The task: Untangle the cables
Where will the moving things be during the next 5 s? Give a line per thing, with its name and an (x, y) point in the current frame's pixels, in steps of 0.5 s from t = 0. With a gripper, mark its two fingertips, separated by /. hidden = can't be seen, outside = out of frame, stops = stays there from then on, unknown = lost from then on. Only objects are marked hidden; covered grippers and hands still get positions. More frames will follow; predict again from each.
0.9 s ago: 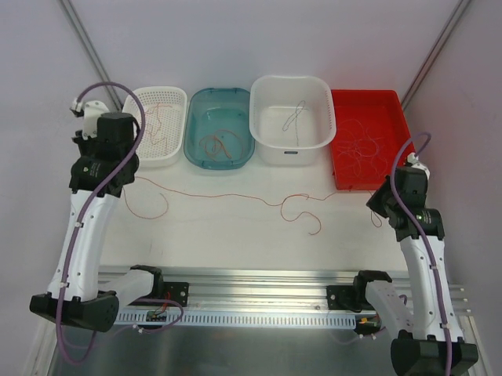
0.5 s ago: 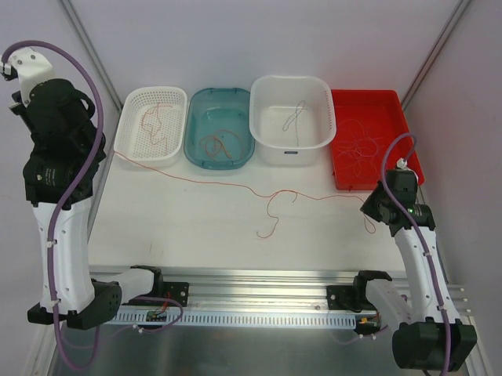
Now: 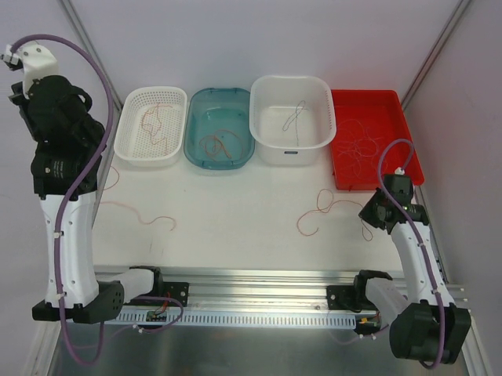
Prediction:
long orange cable: (129, 205) (141, 157) (178, 136) (193, 114) (212, 138) (220, 149) (220, 149) (220, 147) (220, 137) (219, 135) (217, 133)
short orange cable: (333, 213) (309, 221) (304, 223) (302, 224) (302, 225) (301, 225) (299, 226) (298, 226) (297, 228) (293, 236) (289, 244)
robot's left gripper: (21, 110)/(22, 109) (109, 119)/(110, 119) (135, 61)/(135, 61) (164, 33)/(164, 33) (206, 75)/(207, 75) (192, 107)/(217, 105) (203, 175)/(224, 170) (219, 196)/(221, 196) (217, 131)/(217, 131) (208, 130)/(231, 131) (205, 132)/(234, 133)
robot's right gripper: (363, 217)/(363, 217) (334, 220)/(334, 220) (321, 216)/(321, 216) (320, 215)/(320, 215) (320, 217)/(320, 217) (318, 218)/(318, 218) (314, 217)/(314, 217) (313, 218)/(313, 218) (313, 218)/(313, 218) (312, 218)/(312, 218) (302, 232)/(302, 232)

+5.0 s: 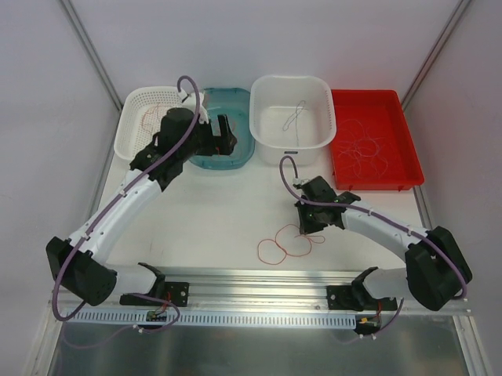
short orange cable: (289, 244) (283, 223) (276, 220) (273, 208) (249, 156) (224, 103) (212, 81) (220, 116) (224, 132) stops
robot's left gripper: (209, 138)/(236, 139) (239, 201)/(260, 212) (261, 195)/(275, 207) (267, 191)/(268, 191) (226, 106)/(227, 106) (196, 39)/(197, 39) (204, 102)/(210, 101) (187, 104)/(213, 101) (146, 162)/(176, 158) (94, 212)/(125, 198) (90, 218)/(121, 201)
robot's right gripper: (301, 232)/(301, 232) (293, 208)/(293, 208) (290, 202)/(290, 202) (288, 203)/(299, 198) (304, 201)/(330, 190) (309, 203)/(335, 194) (310, 205)/(337, 196) (314, 203)/(342, 196) (340, 197)/(371, 196) (388, 205)/(422, 212) (394, 211)/(428, 221)

